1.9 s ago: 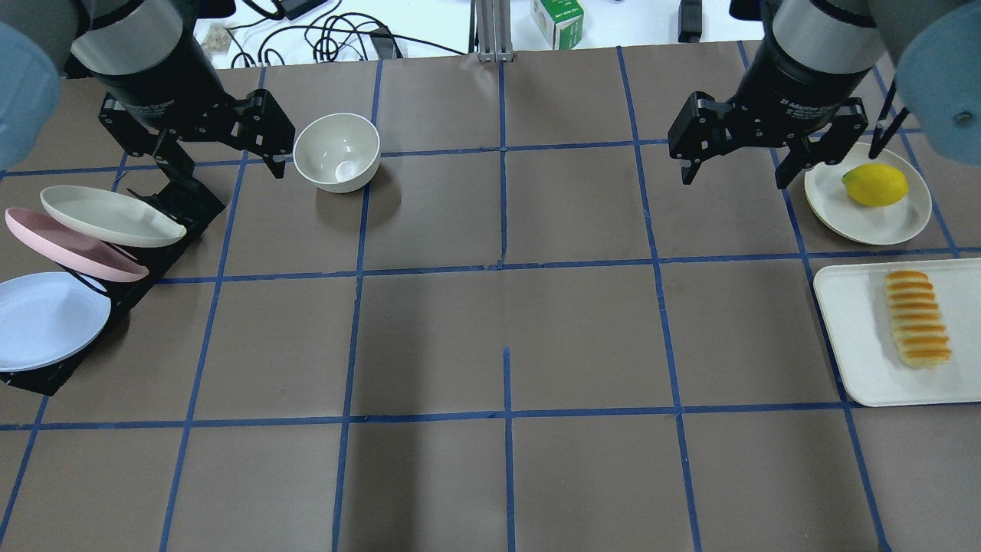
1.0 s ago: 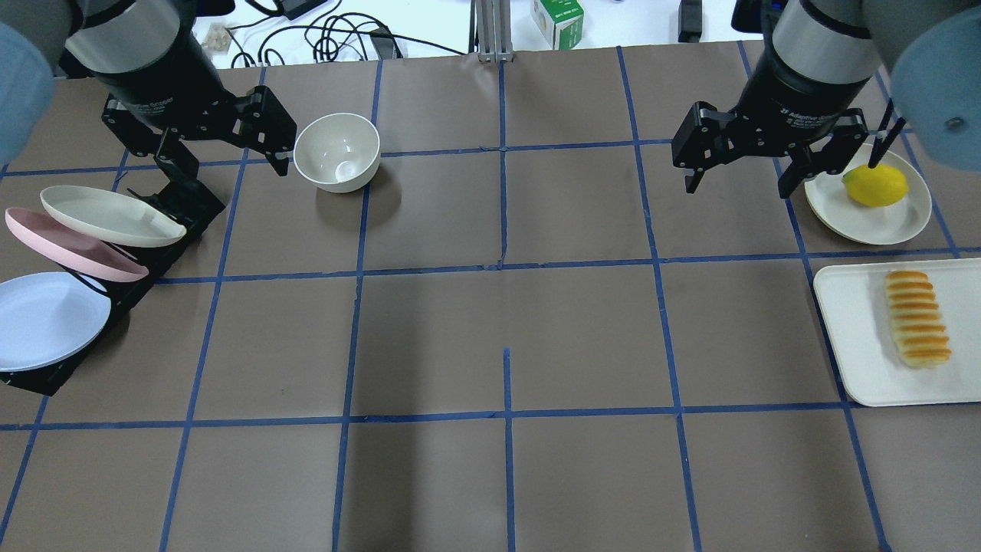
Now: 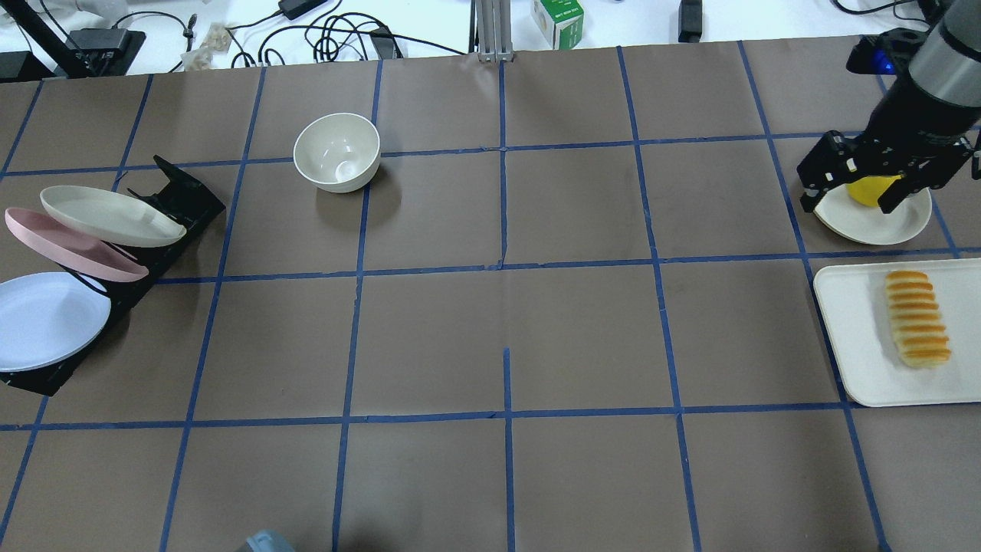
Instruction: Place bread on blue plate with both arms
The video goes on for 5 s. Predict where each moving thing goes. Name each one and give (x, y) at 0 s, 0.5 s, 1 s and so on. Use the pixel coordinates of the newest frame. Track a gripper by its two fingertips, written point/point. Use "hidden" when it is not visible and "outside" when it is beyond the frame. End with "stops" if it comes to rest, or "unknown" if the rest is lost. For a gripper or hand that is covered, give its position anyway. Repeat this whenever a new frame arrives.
ridged bread loaf: (917, 317) (917, 317) (917, 317) (917, 317) (917, 317) (919, 315) (926, 303) (924, 255) (884, 204) (828, 194) (787, 195)
blue plate: (41, 320) (41, 320) (41, 320) (41, 320) (41, 320) (39, 322) (35, 324) (23, 334) (29, 343) (130, 311) (275, 280)
robot's left gripper: outside outside outside outside outside outside outside outside outside (64, 294)/(64, 294) (218, 268)/(218, 268)
robot's right gripper: (806, 207)/(878, 209) (901, 243)/(971, 243) (900, 283)/(966, 286) (887, 301)/(952, 306) (881, 309)/(944, 314) (893, 315)/(931, 318) (918, 301)/(928, 302) (921, 252)/(929, 252) (876, 195)/(884, 194) (818, 187)/(825, 186) (778, 185)/(786, 184)

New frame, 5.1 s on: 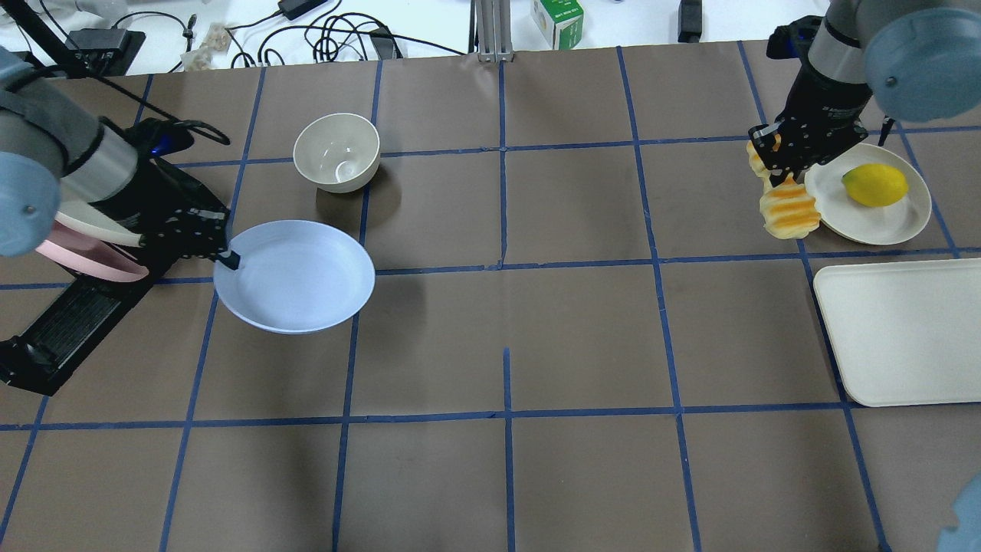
ridged bread loaf: (783, 195) (736, 202) (707, 206) (652, 213) (556, 233) (511, 251) (498, 258) stops
blue plate: (294, 276) (424, 247) (487, 247) (498, 248) stops
robot's left gripper: (237, 264)/(237, 264) (369, 242)/(369, 242) (433, 250)/(433, 250) (429, 237)/(444, 231) (316, 200)/(368, 196) (210, 186)/(275, 192) (179, 206)/(253, 217) (179, 188)/(258, 198) (197, 139)/(274, 148) (212, 142)/(290, 153) (215, 146)/(295, 151)
robot's right gripper: (774, 185)/(781, 185) (724, 190)/(732, 190) (702, 195)/(709, 195) (647, 201)/(655, 201) (554, 215)/(560, 216) (504, 240)/(510, 241) (489, 255)/(495, 256) (477, 259)/(507, 260) (467, 238)/(522, 241) (546, 192)/(607, 196) (680, 162)/(753, 165)

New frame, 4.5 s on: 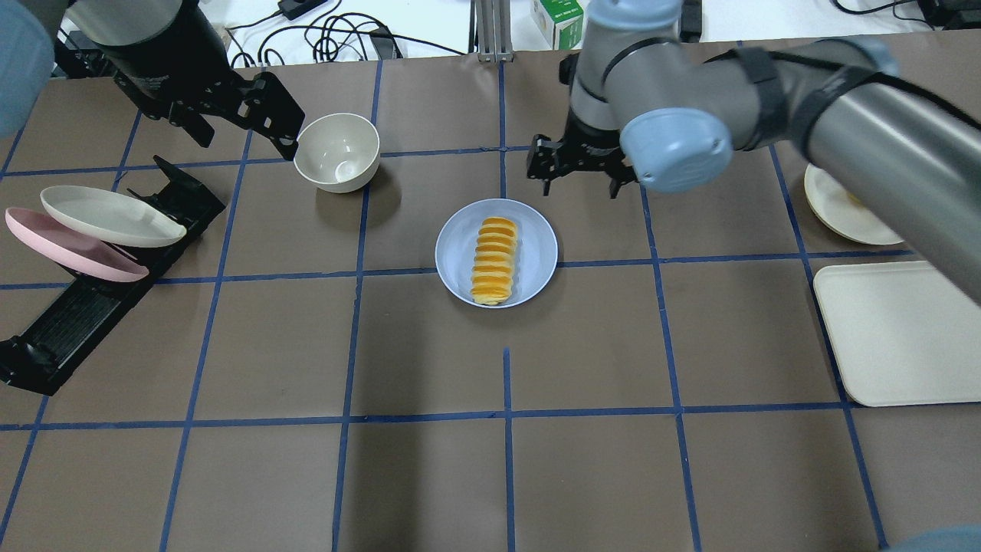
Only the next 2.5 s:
robot's right gripper: (551, 191)/(612, 194) (684, 162)/(757, 164) (715, 154)/(795, 156) (696, 158)/(777, 158) (693, 163)/(775, 162) (691, 165)/(773, 164)

